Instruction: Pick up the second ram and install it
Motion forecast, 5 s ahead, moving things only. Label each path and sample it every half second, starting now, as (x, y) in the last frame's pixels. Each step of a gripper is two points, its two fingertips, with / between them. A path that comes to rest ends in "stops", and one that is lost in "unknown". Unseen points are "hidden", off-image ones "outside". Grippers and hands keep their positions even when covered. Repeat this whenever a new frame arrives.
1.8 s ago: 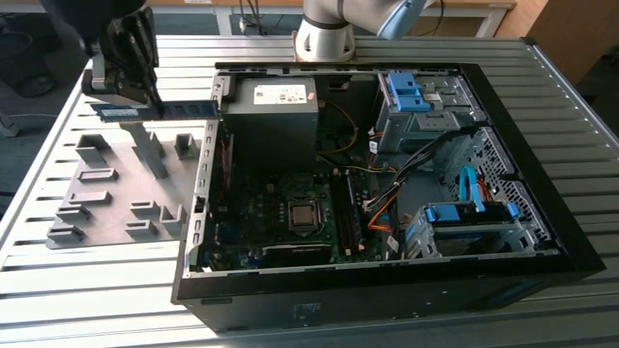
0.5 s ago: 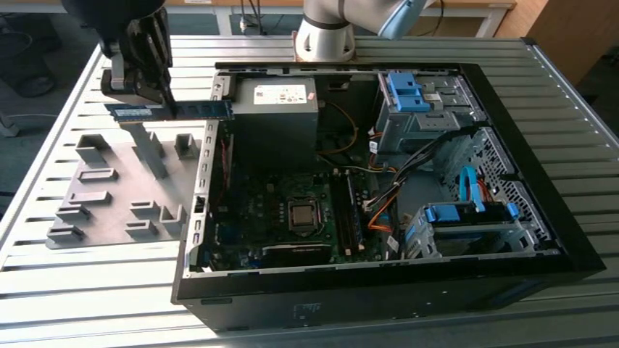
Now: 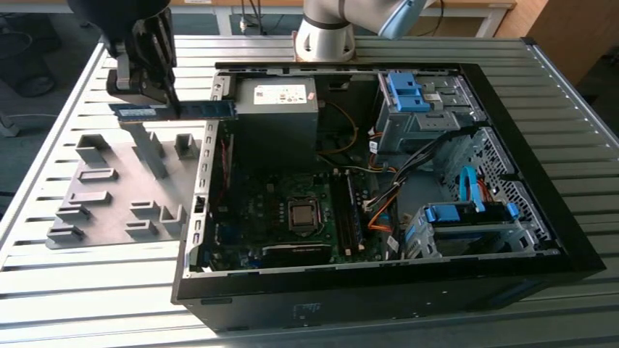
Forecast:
blue RAM stick: (174, 111) (178, 111) (181, 111) (184, 111) (187, 111) (192, 111) (196, 110) (200, 110) (204, 110) (208, 110) (212, 110)
gripper: (174, 117)/(174, 120) (178, 117)/(177, 120) (181, 118)/(180, 120) (184, 118)/(183, 120) (187, 118)/(187, 120) (191, 118)/(191, 120) (196, 118)/(196, 120) (200, 118)/(200, 120) (203, 118)/(203, 120) (206, 118)/(206, 120) (211, 117)/(210, 120)

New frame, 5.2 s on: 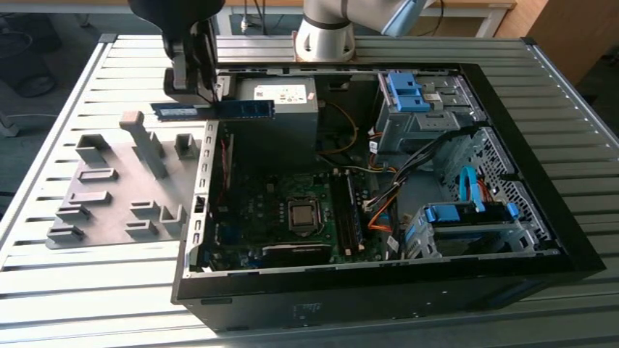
blue RAM stick: (214, 110) (219, 110) (226, 110) (233, 110) (237, 110) (241, 110) (244, 110) (247, 110) (250, 110) (254, 110) (260, 110)
gripper: (212, 117)/(212, 120) (217, 117)/(217, 120) (224, 117)/(223, 120) (231, 117)/(231, 120) (235, 117)/(235, 120) (238, 117)/(238, 120) (241, 117)/(241, 120) (244, 117)/(244, 120) (247, 117)/(247, 120) (251, 117)/(251, 120) (255, 117)/(255, 120)

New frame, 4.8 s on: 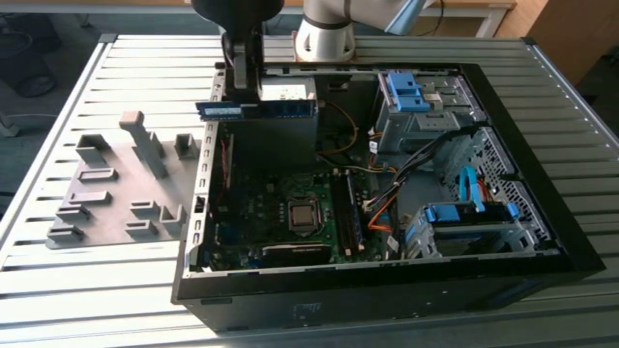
blue RAM stick: (256, 110) (266, 110) (275, 110) (284, 110) (291, 110) (297, 110) (302, 110) (308, 109) (316, 109) (324, 109) (333, 109)
gripper: (254, 117)/(253, 120) (260, 117)/(260, 120) (271, 117)/(271, 120) (281, 117)/(281, 120) (290, 117)/(290, 120) (298, 117)/(298, 120) (300, 117)/(301, 120) (303, 117)/(304, 119) (310, 117)/(310, 119) (319, 117)/(320, 119) (327, 117)/(327, 119)

